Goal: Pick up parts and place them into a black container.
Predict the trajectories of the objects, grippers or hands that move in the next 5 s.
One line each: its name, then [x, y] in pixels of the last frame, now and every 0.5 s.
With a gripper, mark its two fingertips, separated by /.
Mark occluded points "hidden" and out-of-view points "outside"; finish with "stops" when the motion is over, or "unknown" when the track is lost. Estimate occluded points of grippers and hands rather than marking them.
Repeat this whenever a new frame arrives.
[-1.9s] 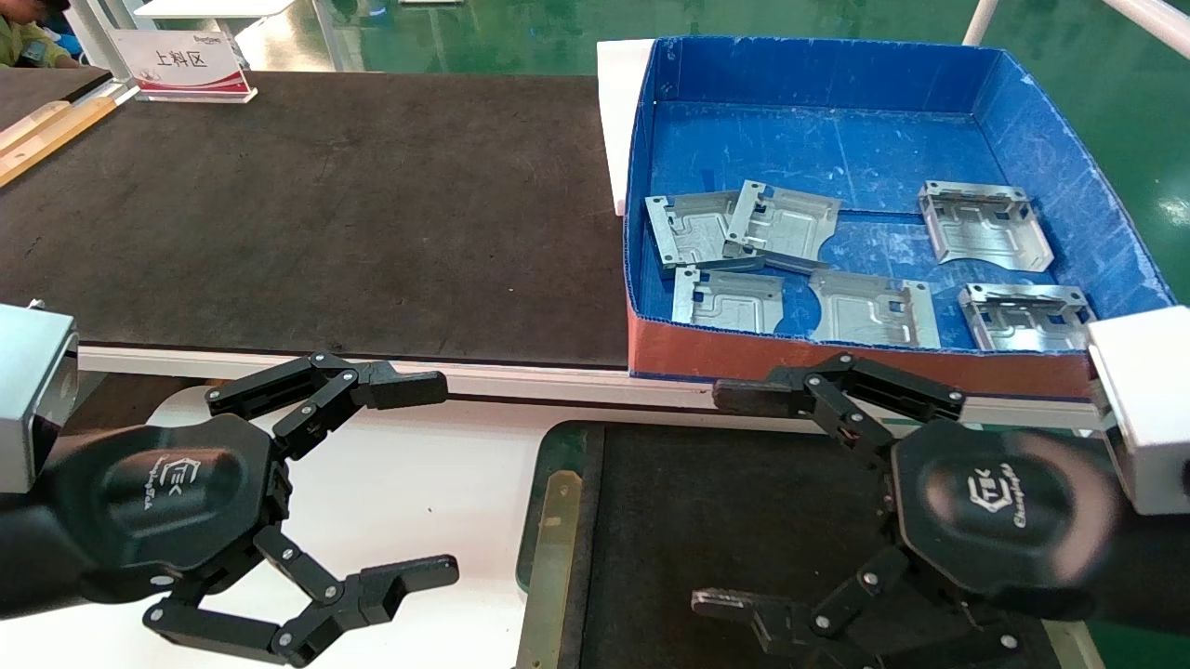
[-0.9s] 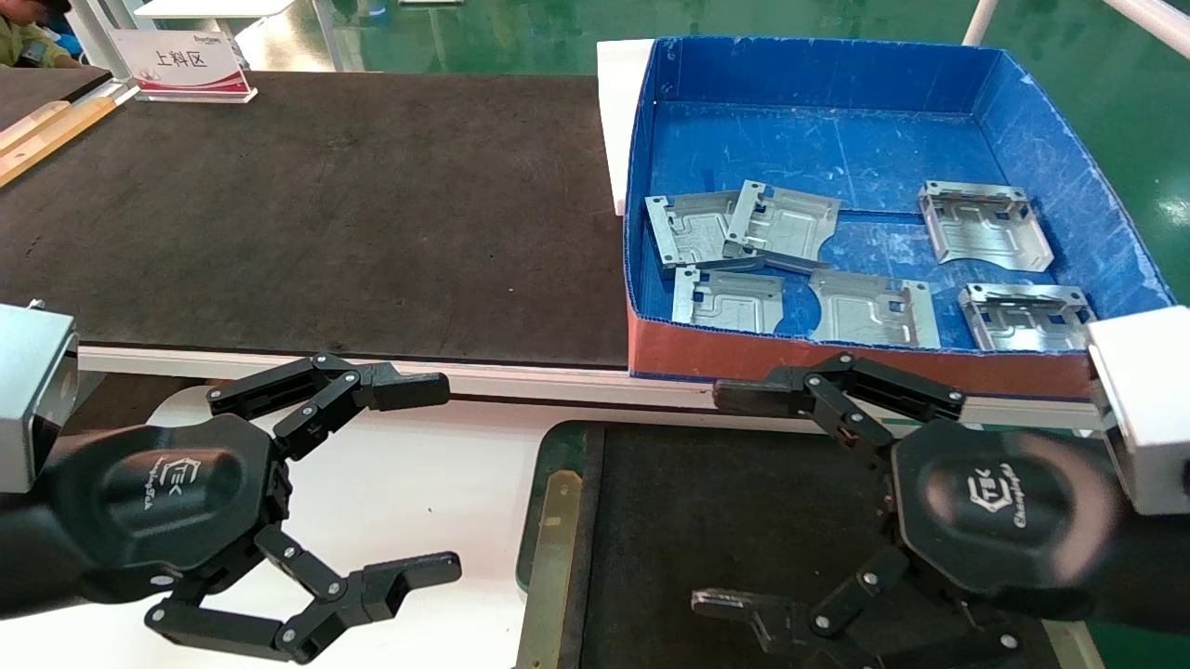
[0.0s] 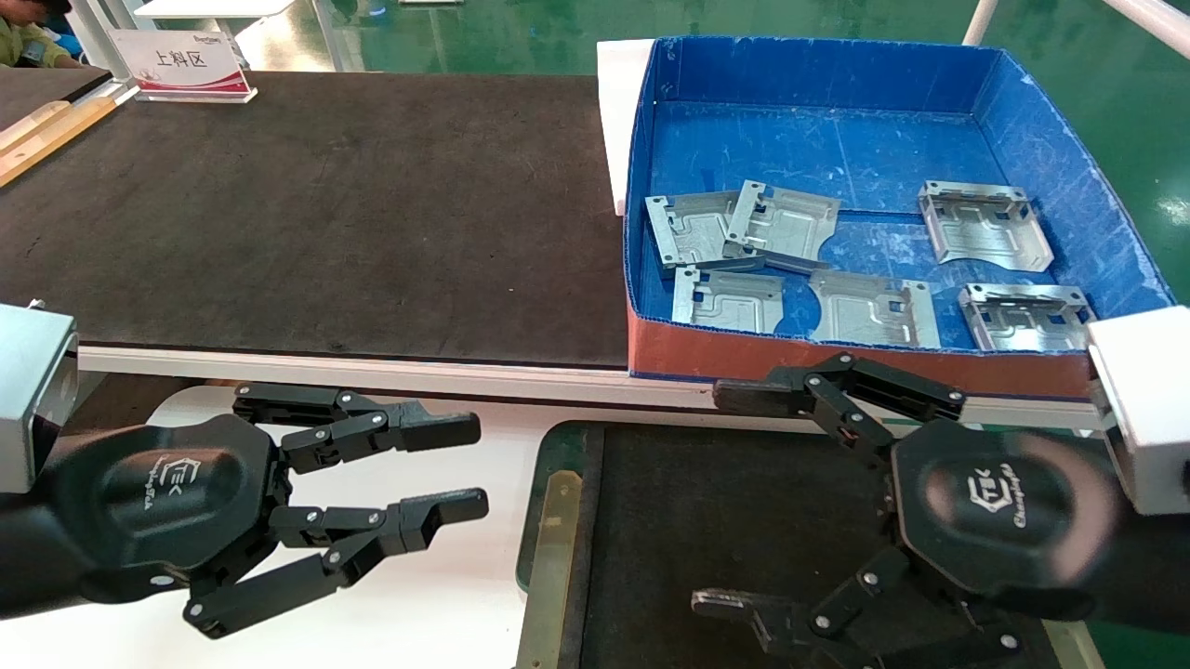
left gripper: [480, 427]/[487, 502] [483, 455]/[485, 470] [483, 455]/[485, 470] [480, 437]/[486, 491] [467, 408]/[477, 531] [451, 390]/[463, 560] [446, 387]/[457, 569] stops
right gripper: [714, 396]/[692, 602] [714, 396]/[692, 602] [714, 396]/[692, 602] [714, 396]/[692, 602] [727, 348]/[692, 518] [792, 236]/[735, 343] [901, 151]/[825, 208] [979, 147]/[891, 166] [988, 177]/[901, 184] [984, 208]/[898, 213] [980, 225]/[898, 229]

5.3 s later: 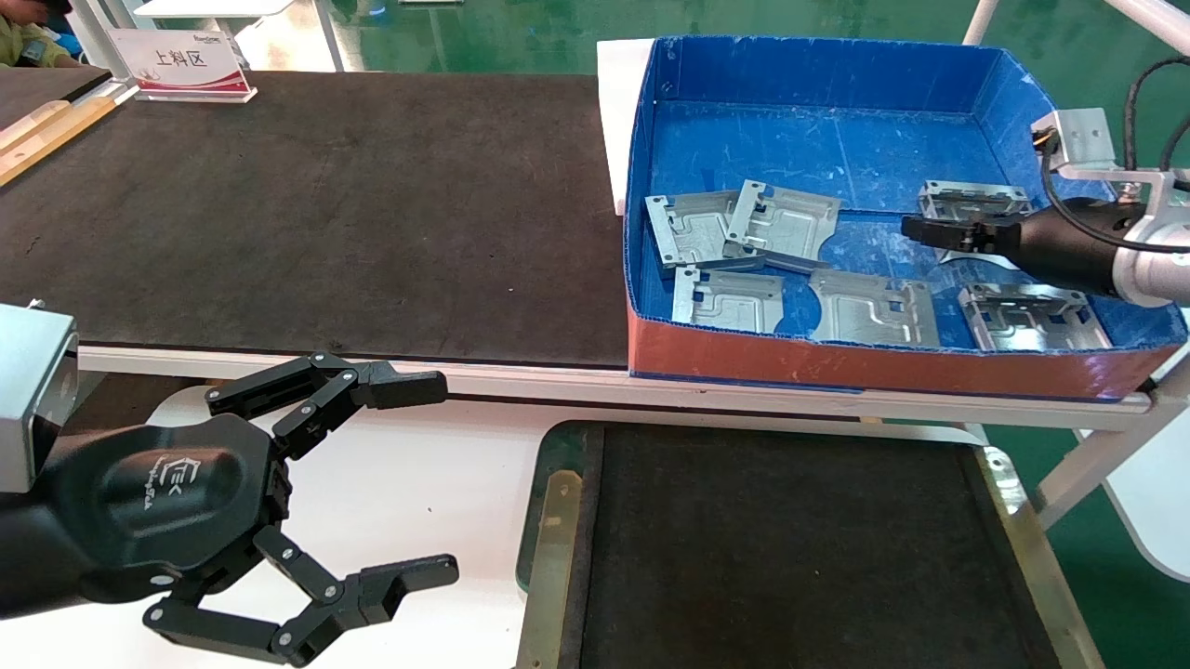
silver metal bracket: [985, 225] [985, 225] [980, 222] [968, 203] [923, 176] [841, 180] [739, 327] [680, 517] [676, 592] [675, 570] [665, 534]
right gripper: [978, 223]/[902, 227] [959, 229]/[917, 230] [938, 230]/[925, 230] [931, 212]/[924, 215] [893, 187]/[887, 191] [823, 196]/[819, 203] [729, 353]/[726, 363] [669, 558]/[668, 569] [665, 636]/[664, 647] [662, 608]/[662, 618] [649, 570]/[649, 579]

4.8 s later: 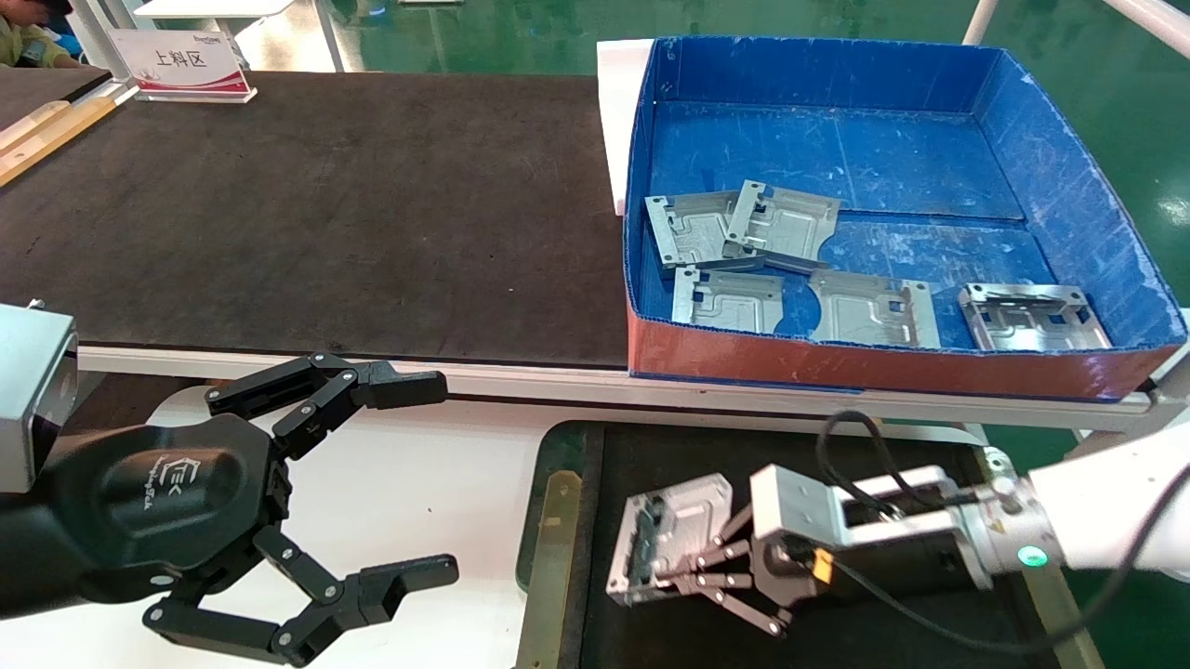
silver metal bracket: [669, 539] [658, 528] [662, 511] [653, 501] [642, 492] [642, 498] [646, 507] stops
right gripper: [654, 574]/[654, 584] [640, 565]/[640, 572] [645, 550]/[645, 557] [639, 539]/[639, 547] [635, 531]/[635, 539] [637, 535]/[637, 543] [642, 541]/[640, 550] [646, 533]/[645, 551] [650, 467]/[654, 529] [651, 374]/[653, 481] [661, 279]/[647, 419]

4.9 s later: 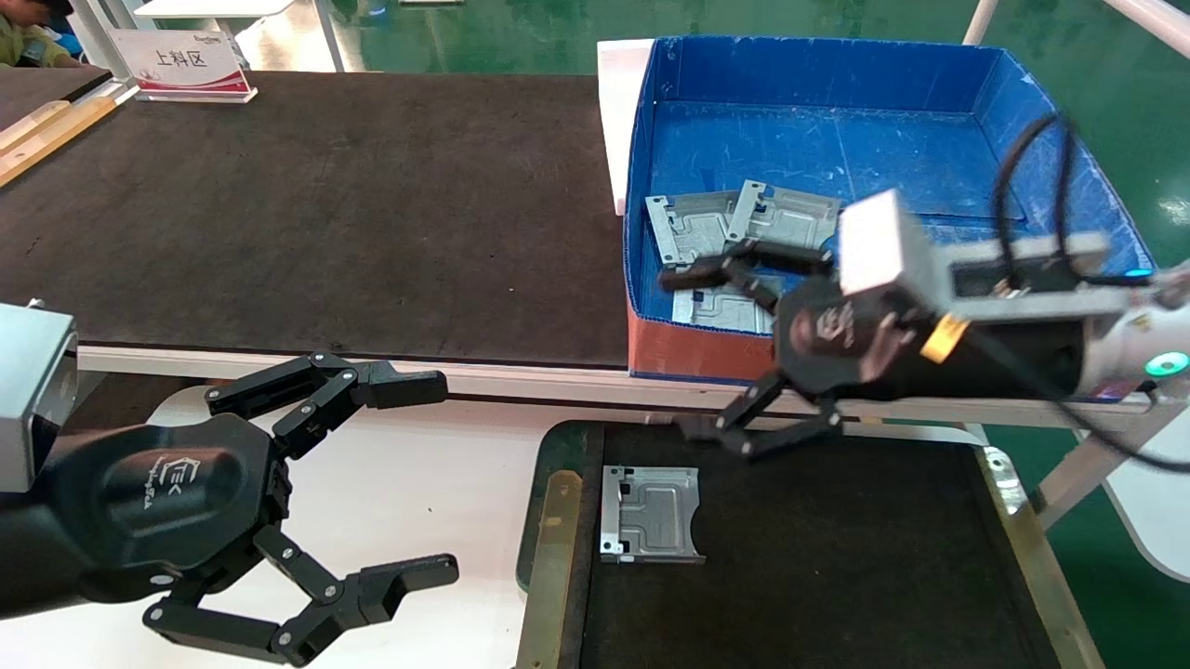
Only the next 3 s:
right gripper: [660, 281]/[647, 420] [664, 271]/[649, 413] [676, 298]/[658, 450] [689, 324]/[666, 488] [701, 352]/[675, 528] [710, 382]/[687, 578] [716, 400]/[694, 608]

